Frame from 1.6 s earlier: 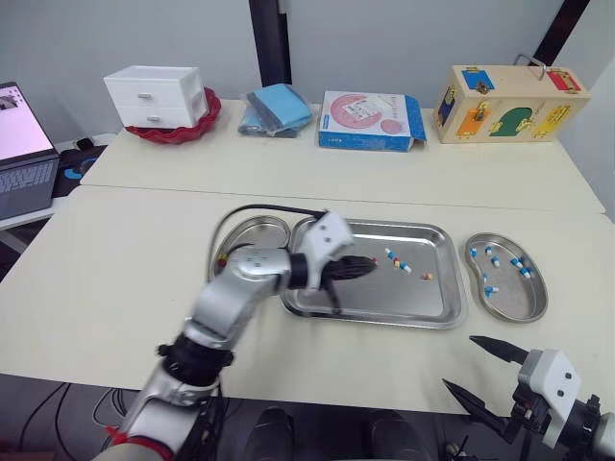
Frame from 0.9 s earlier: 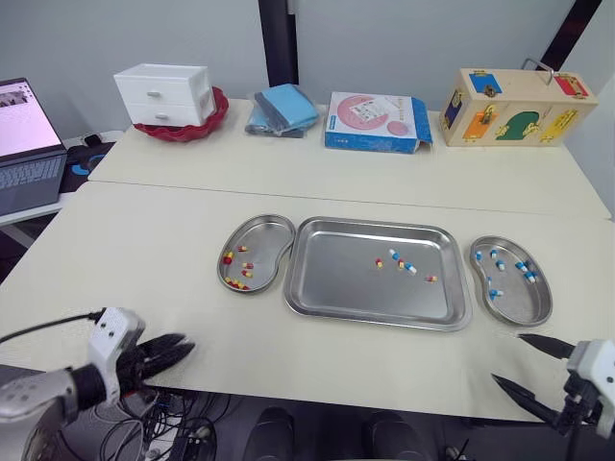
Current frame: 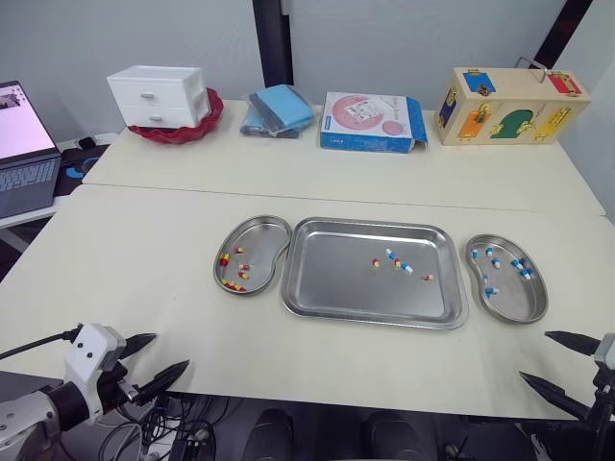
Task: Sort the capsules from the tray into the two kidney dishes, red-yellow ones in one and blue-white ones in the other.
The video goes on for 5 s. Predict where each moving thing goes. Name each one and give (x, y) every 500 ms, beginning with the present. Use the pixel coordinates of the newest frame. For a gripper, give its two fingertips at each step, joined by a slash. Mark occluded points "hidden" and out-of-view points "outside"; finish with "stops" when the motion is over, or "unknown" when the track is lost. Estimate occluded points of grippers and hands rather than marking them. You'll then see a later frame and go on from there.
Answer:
red-yellow capsule: (376, 262) (376, 262) (377, 262) (377, 262) (377, 262) (377, 262) (366, 261) (314, 253) (261, 245) hidden hidden
left gripper: (158, 335)/(189, 360) (205, 308)/(235, 337) (253, 280)/(281, 313) (310, 257)/(333, 290) (361, 241)/(378, 272) (373, 248)/(386, 273) (371, 253)/(376, 263) (316, 247)/(321, 255) (261, 241)/(267, 246) (245, 236)/(257, 244) (240, 230)/(260, 244)
right gripper: (544, 333)/(519, 372) (508, 321)/(481, 360) (471, 309)/(444, 348) (462, 310)/(431, 346) (458, 313)/(425, 347) (452, 316)/(418, 349) (446, 316)/(412, 349) (419, 308)/(393, 348) (393, 300)/(373, 347) (387, 299)/(368, 346) (387, 299)/(367, 346)

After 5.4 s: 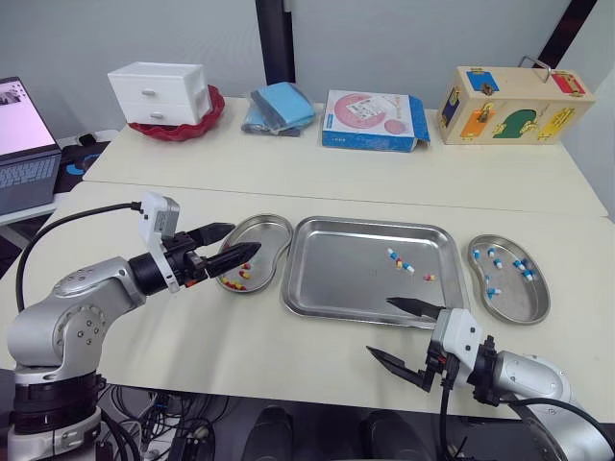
left gripper: (235, 226)/(261, 244) (187, 261)/(217, 284) (146, 297)/(180, 323) (133, 315)/(168, 342) (155, 313)/(186, 345) (189, 315)/(215, 352) (221, 309)/(244, 350) (253, 303)/(273, 348) (269, 300)/(288, 345) (275, 299)/(295, 343) (275, 298)/(296, 342)
right gripper: (386, 300)/(366, 346) (461, 304)/(436, 347) (545, 320)/(517, 358) (599, 335)/(572, 371) (593, 333)/(566, 369) (573, 333)/(548, 370) (529, 329)/(505, 367) (485, 325)/(463, 363) (440, 294)/(423, 324) (395, 246)/(385, 259) (393, 245)/(386, 256)

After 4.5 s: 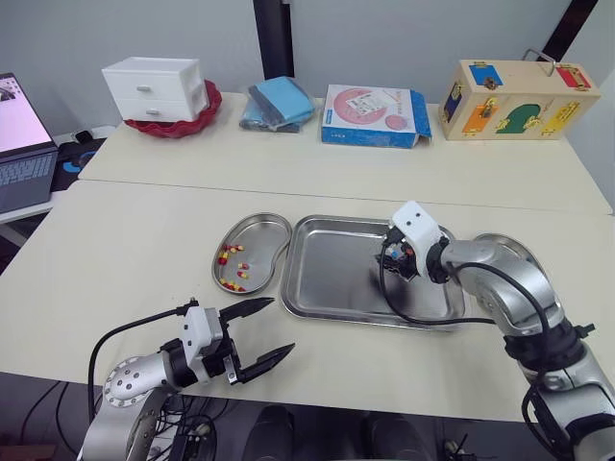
blue-white capsule: (393, 254) (392, 252) (391, 250) (435, 264) (500, 279) (512, 281) (504, 281) (503, 281) (503, 281) (505, 283) (508, 284)
left gripper: (275, 299)/(295, 343) (275, 298)/(296, 342) (276, 297)/(297, 340) (284, 303)/(302, 352) (291, 301)/(307, 356) (290, 292)/(308, 344) (258, 299)/(280, 345) (208, 318)/(234, 355) (158, 337)/(189, 365) (216, 311)/(242, 340) (301, 273)/(320, 307)
right gripper: (395, 246)/(385, 259) (393, 245)/(386, 256) (392, 245)/(386, 253) (435, 260)/(431, 266) (500, 275)/(496, 280) (518, 275)/(511, 280) (513, 286)/(500, 298) (512, 308)/(492, 331) (511, 329)/(483, 364) (491, 325)/(460, 361) (467, 315)/(433, 350)

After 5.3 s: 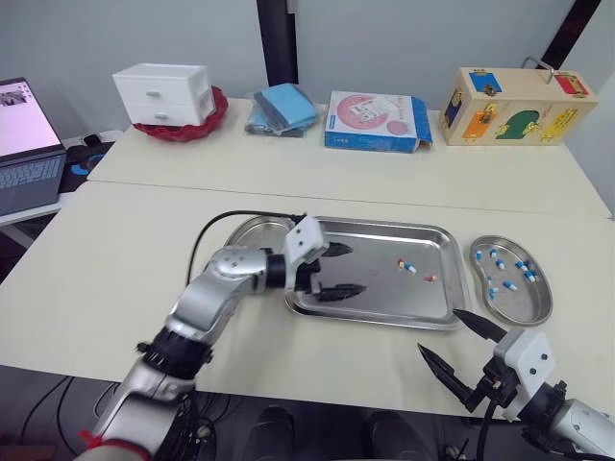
red-yellow capsule: (401, 263) (398, 262) (398, 262) (399, 262) (389, 257) (331, 239) (273, 241) (232, 244) stops
left gripper: (353, 250)/(367, 287) (384, 246)/(391, 272) (391, 250)/(397, 270) (398, 255)/(402, 269) (390, 252)/(393, 262) (330, 235)/(336, 244) (272, 237)/(278, 244) (239, 225)/(258, 240) (226, 230)/(254, 254) (203, 255)/(232, 284) (152, 314)/(184, 339)
right gripper: (453, 309)/(417, 343) (451, 318)/(413, 348) (448, 320)/(408, 349) (445, 321)/(403, 350) (443, 315)/(401, 344) (425, 308)/(393, 344) (392, 293)/(367, 336) (381, 286)/(359, 329) (379, 288)/(357, 330) (409, 297)/(385, 338) (520, 329)/(490, 364)

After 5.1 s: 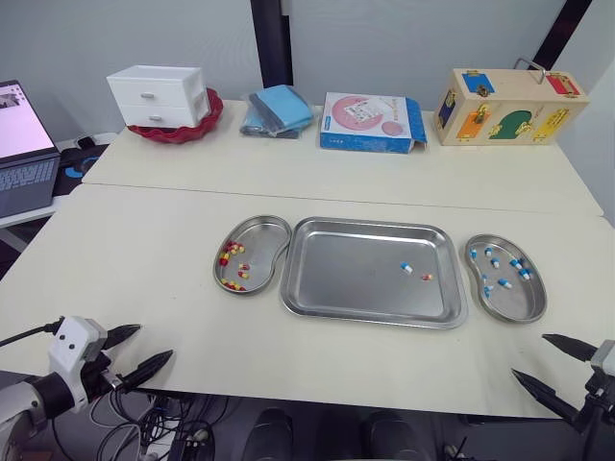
blue-white capsule: (406, 268) (406, 268) (405, 267) (405, 267) (405, 267) (406, 266) (410, 263) (447, 259) (508, 278) (505, 293) (503, 299)
left gripper: (141, 326)/(174, 351) (188, 316)/(215, 349) (235, 306)/(256, 348) (275, 300)/(289, 349) (279, 301)/(292, 351) (280, 297)/(293, 346) (280, 298)/(293, 348) (284, 301)/(295, 352) (285, 299)/(296, 353) (265, 293)/(282, 338) (199, 312)/(224, 345)
right gripper: (542, 335)/(511, 369) (528, 343)/(499, 381) (514, 350)/(487, 393) (493, 336)/(465, 381) (422, 279)/(405, 303) (411, 259)/(397, 275) (412, 259)/(405, 267) (448, 255)/(443, 260) (508, 271)/(500, 278) (506, 269)/(479, 291) (511, 306)/(480, 340)

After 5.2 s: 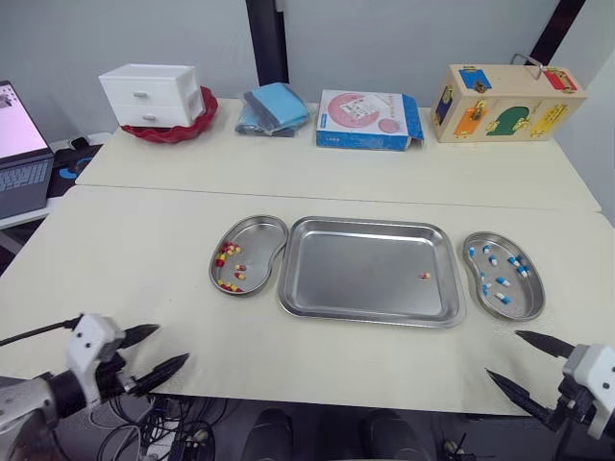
red-yellow capsule: (424, 276) (428, 277) (429, 278) (428, 277) (428, 277) (428, 277) (419, 272) (375, 259) (300, 250) (239, 243) (235, 246)
left gripper: (160, 327)/(189, 353) (154, 327)/(184, 358) (256, 275)/(275, 318) (363, 267)/(374, 299) (415, 256)/(427, 285) (427, 268)/(434, 288) (418, 267)/(421, 275) (373, 255)/(376, 263) (298, 247)/(303, 254) (236, 239)/(246, 249) (227, 233)/(255, 259)
right gripper: (514, 331)/(485, 369) (511, 322)/(481, 358) (480, 317)/(449, 353) (474, 318)/(437, 351) (480, 333)/(440, 358) (480, 342)/(437, 367) (477, 338)/(435, 365) (456, 315)/(420, 349) (422, 299)/(397, 340) (395, 287)/(378, 332) (395, 285)/(378, 329)

